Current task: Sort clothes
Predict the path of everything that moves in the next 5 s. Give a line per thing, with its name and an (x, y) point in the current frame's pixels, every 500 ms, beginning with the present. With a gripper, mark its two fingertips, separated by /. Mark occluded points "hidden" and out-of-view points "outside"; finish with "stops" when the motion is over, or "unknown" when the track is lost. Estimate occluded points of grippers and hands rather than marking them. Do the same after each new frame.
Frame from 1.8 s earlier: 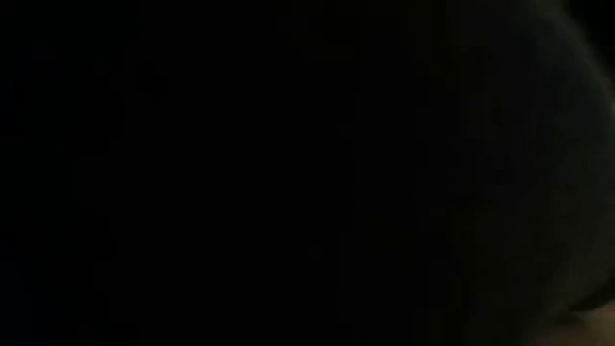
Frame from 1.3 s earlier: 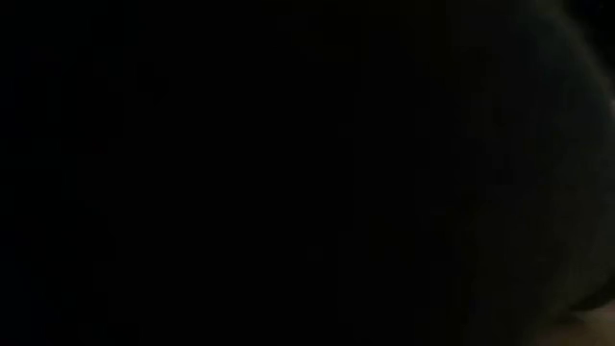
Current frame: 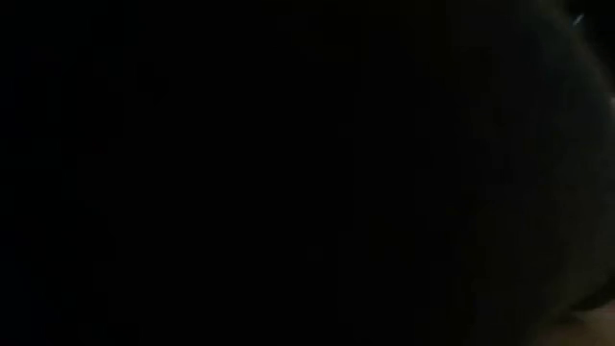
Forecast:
dark green garment: (300, 173) (278, 179) (215, 170) (180, 167) (175, 174) (171, 167) (169, 149) (215, 128) (307, 90) (323, 27) (350, 9)
right gripper: outside outside (370, 144)/(384, 149) (366, 149)/(380, 154) (360, 158)/(374, 162) (346, 120)/(359, 124) (326, 52)/(340, 56) outside outside outside outside

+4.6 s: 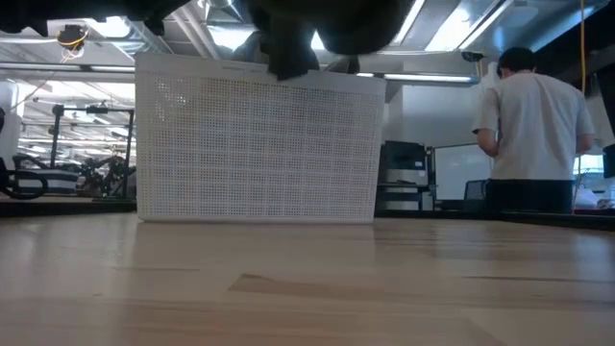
dark green garment: (322, 13) (357, 8) (332, 34) (325, 62) (318, 63) (311, 64) (306, 65) stops
left gripper: (161, 35)/(207, 0) (161, 35)/(207, 0) (161, 35)/(207, 0) (161, 35)/(207, 0) (161, 35)/(207, 0) (161, 35)/(207, 0) (161, 35)/(207, 0) (159, 29)/(198, 0) (151, 29)/(178, 0) (145, 39)/(167, 0) (144, 53)/(164, 0)
right gripper: outside outside (309, 10)/(321, 12) (320, 46)/(332, 48) (307, 49)/(322, 49) (295, 51)/(312, 51) (283, 52)/(304, 50) outside outside outside (443, 72)/(453, 53)

